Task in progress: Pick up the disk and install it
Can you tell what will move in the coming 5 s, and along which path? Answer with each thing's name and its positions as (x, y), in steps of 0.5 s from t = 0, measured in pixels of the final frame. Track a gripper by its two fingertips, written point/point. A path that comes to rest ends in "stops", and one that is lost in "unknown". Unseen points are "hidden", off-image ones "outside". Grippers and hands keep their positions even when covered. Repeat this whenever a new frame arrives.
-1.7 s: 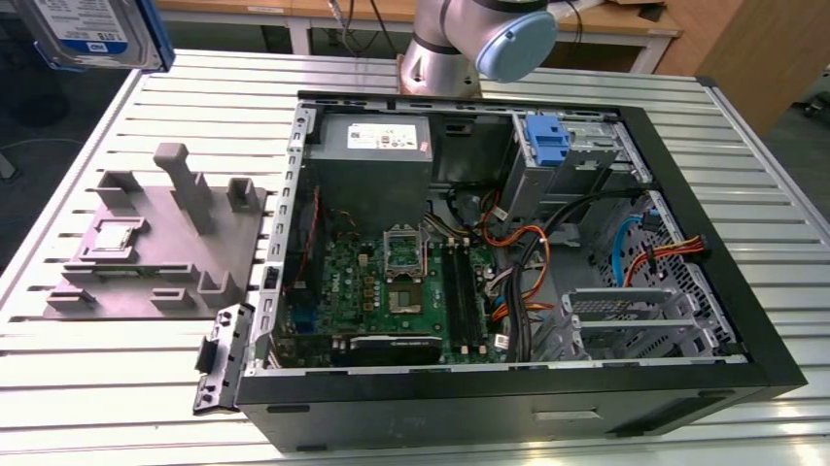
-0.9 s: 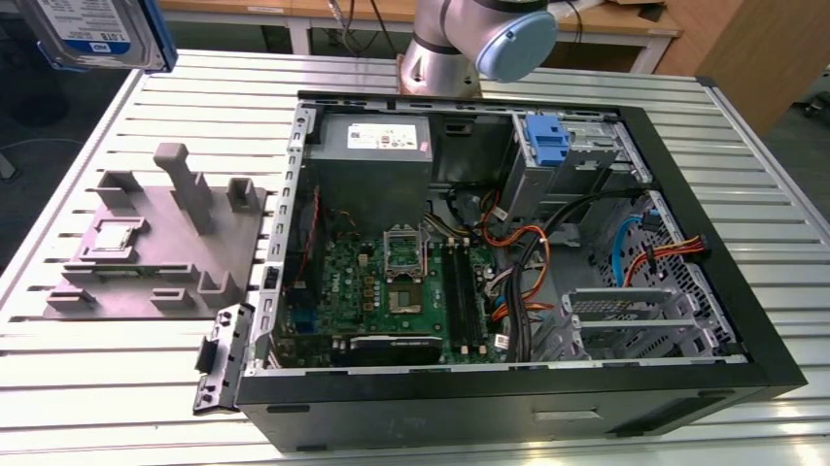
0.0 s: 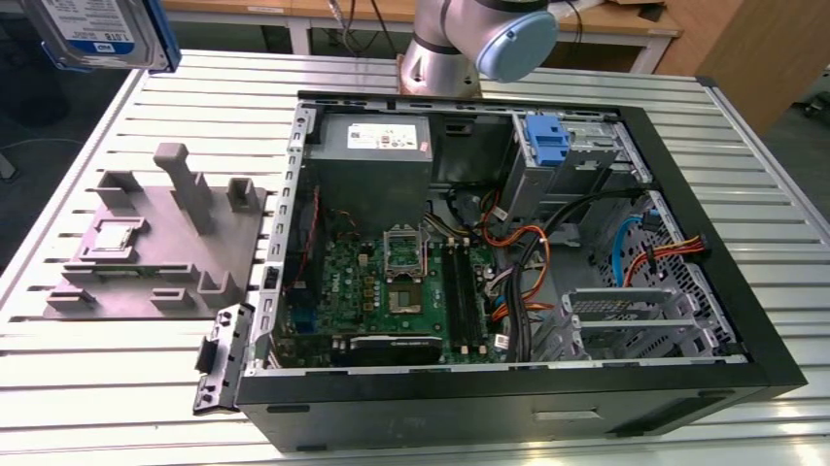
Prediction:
hard disk in blue caddy: (95, 5) (97, 5) (99, 5) (99, 5) (100, 5) (110, 7) (115, 9) (117, 11) (118, 13) (124, 14) (136, 15)

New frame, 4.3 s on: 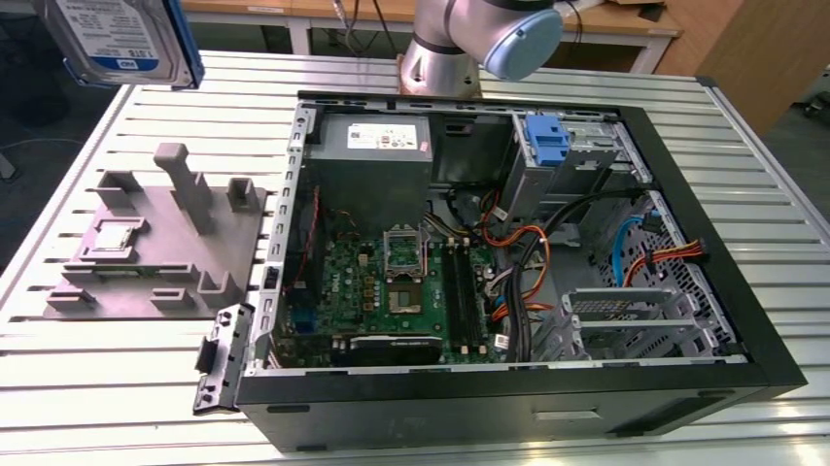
hard disk in blue caddy: (119, 14) (131, 15) (143, 15) (147, 16) (150, 16) (153, 16) (156, 16) (161, 16) (163, 18) (164, 23) (169, 26)

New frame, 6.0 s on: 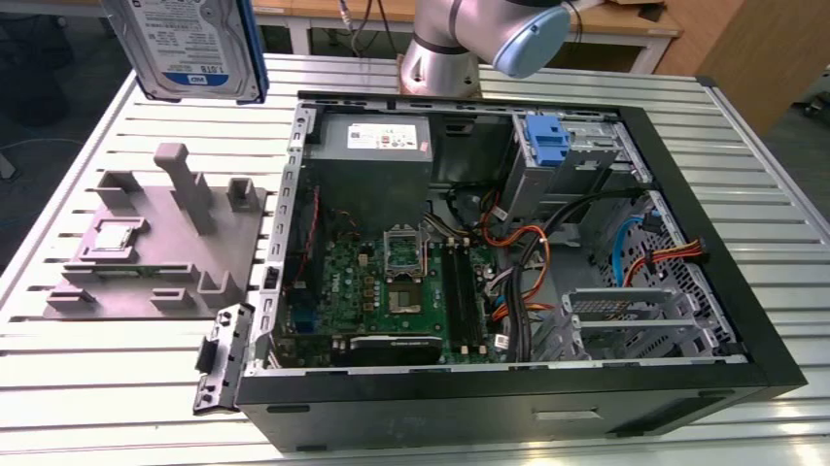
hard disk in blue caddy: (191, 27) (193, 27) (193, 27) (199, 27) (209, 27) (219, 32) (229, 36) (238, 41) (248, 46) (271, 48) (297, 49)
gripper: outside outside outside outside outside outside outside/(131, 0) outside/(147, 6) outside/(176, 8) outside/(206, 11) outside/(238, 14)

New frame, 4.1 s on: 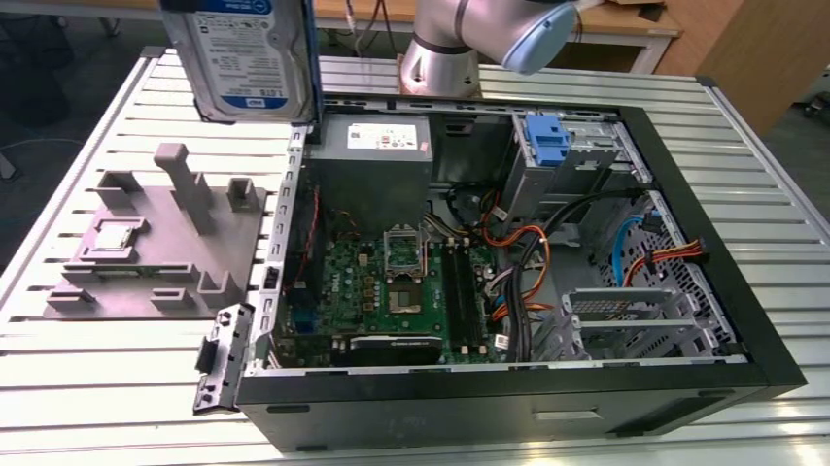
hard disk in blue caddy: (250, 47) (276, 48) (299, 50) (310, 53) (316, 60) (324, 68) (351, 71) (372, 73) (385, 74) stops
gripper: outside/(182, 9) outside/(213, 12) outside/(243, 14) outside/(258, 17) (263, 8)/(257, 27) (276, 17)/(270, 37) (305, 21)/(301, 41) (330, 25)/(327, 44) (341, 27)/(338, 47) stops

